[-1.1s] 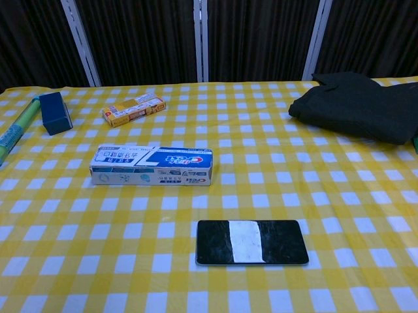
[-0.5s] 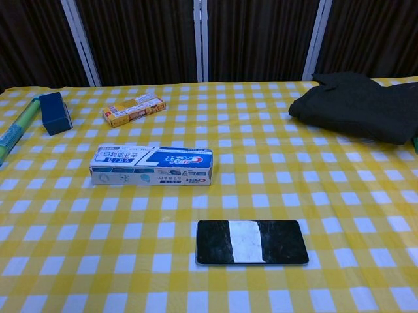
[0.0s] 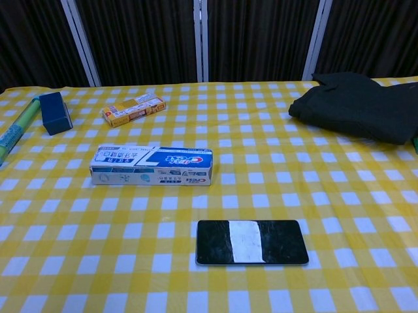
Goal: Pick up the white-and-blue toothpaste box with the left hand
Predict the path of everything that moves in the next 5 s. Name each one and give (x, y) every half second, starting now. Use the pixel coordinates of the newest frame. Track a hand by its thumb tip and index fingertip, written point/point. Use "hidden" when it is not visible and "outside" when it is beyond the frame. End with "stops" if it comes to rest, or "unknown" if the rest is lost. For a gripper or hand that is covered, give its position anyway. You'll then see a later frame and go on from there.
white-and-blue toothpaste box: (152, 166) (152, 166) (152, 166) (152, 166) (152, 166) (151, 165) (149, 165) (151, 134) (191, 82) (210, 36) (209, 23)
blue-and-white toothpaste tube: hidden hidden hidden hidden hidden hidden hidden hidden hidden (161, 92) (155, 135)
five-fingered robot hand: outside outside (60, 123)/(95, 59) (144, 153)/(176, 106) (163, 174)/(191, 134) (170, 178)/(193, 145) (174, 176)/(191, 149) (173, 146)/(192, 120) (213, 80)/(219, 47) (229, 22)/(230, 0) (226, 4)/(228, 0)

